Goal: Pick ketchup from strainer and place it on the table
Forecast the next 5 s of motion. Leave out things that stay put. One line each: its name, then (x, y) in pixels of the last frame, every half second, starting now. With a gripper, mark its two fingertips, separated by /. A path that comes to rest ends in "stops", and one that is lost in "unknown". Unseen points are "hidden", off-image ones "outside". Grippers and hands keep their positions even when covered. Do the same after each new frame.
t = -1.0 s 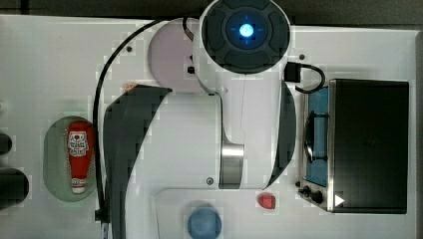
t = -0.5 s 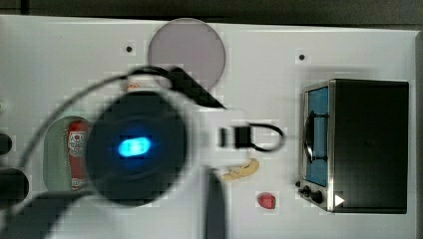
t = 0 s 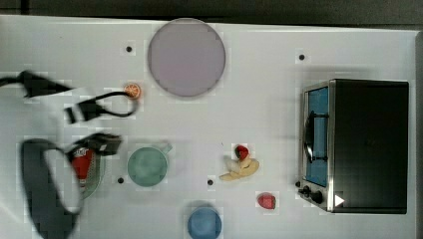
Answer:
red ketchup bottle: (80, 156) (80, 156) (80, 156) (80, 156) (80, 156) (80, 155) (75, 152) (89, 135) (141, 110) (221, 115) hidden
gripper: (111, 139)/(71, 122) (72, 164)/(34, 159) (74, 157)/(39, 158) (84, 166)/(53, 167) (94, 164)/(64, 163) (93, 158)/(74, 158) (84, 159)/(63, 157) (78, 139)/(54, 134) (140, 120)/(119, 109) (224, 128)/(209, 112) (242, 138)/(227, 118)

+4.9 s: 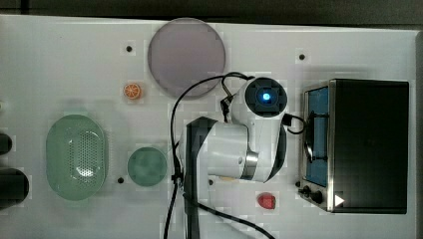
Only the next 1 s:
gripper: (243, 134)/(230, 118) (233, 153)/(215, 131) (231, 135)/(208, 110)

